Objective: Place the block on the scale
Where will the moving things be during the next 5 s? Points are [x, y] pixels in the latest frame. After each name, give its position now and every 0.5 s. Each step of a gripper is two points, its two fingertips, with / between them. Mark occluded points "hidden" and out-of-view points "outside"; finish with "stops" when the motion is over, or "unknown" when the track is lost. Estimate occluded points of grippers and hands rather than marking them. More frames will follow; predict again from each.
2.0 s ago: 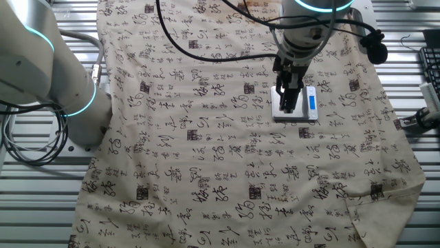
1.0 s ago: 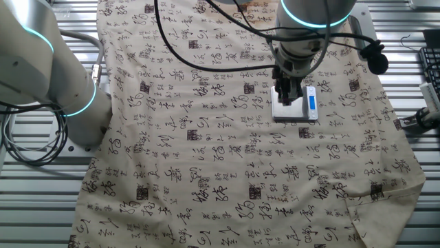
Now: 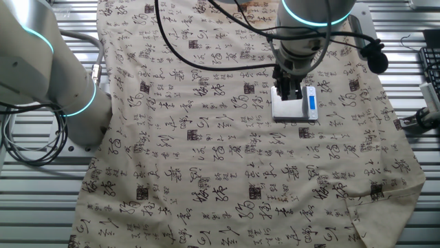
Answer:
gripper: [280, 89]/[281, 97] [280, 89]/[281, 97] [280, 89]/[281, 97] [281, 92]/[281, 93] [281, 93]/[281, 93] [281, 93]/[281, 93] [282, 95]/[282, 95] [291, 80]/[291, 80] [301, 68]/[301, 68] [302, 77]/[302, 77] [307, 74]/[307, 74]

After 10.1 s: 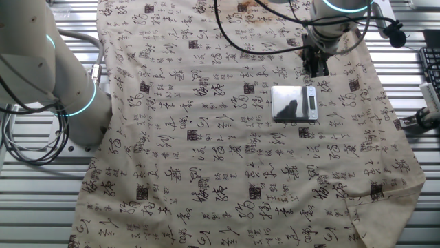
gripper: [305, 72]/[305, 72] [305, 71]/[305, 71] [308, 64]/[308, 64] [309, 62]/[309, 62] [311, 52]/[312, 58] [311, 45]/[312, 51] [310, 40]/[310, 46] [304, 37]/[304, 43] stops

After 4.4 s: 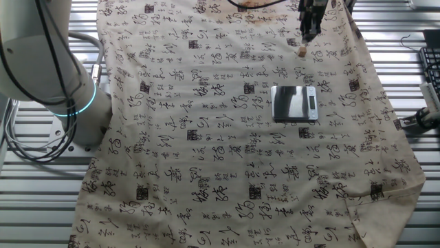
gripper: [304, 37]/[305, 42] [304, 37]/[305, 42] [303, 40]/[304, 45] [303, 43]/[303, 44] [303, 41]/[303, 46] [303, 39]/[303, 48] [302, 40]/[303, 50] stops

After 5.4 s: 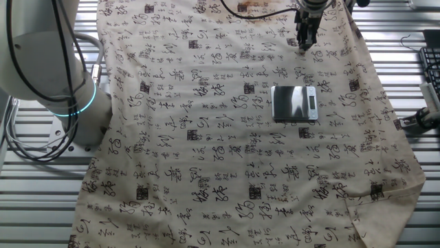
small wooden block: [302, 50] [302, 50] [302, 50] [303, 47] [304, 44] [305, 43] [306, 50] [305, 57] [303, 63] [302, 69] [300, 76]
gripper: [301, 45]/[302, 51] [302, 46]/[302, 50] [301, 46]/[302, 50] [303, 42]/[303, 47] [304, 38]/[305, 42] [305, 39]/[305, 43] [306, 45]/[306, 50] [303, 54]/[303, 59] [302, 59]/[303, 64] [299, 65]/[300, 70] [300, 73]/[301, 78]

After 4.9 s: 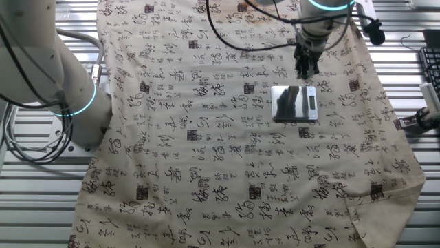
small wooden block: [300, 75] [300, 81] stops

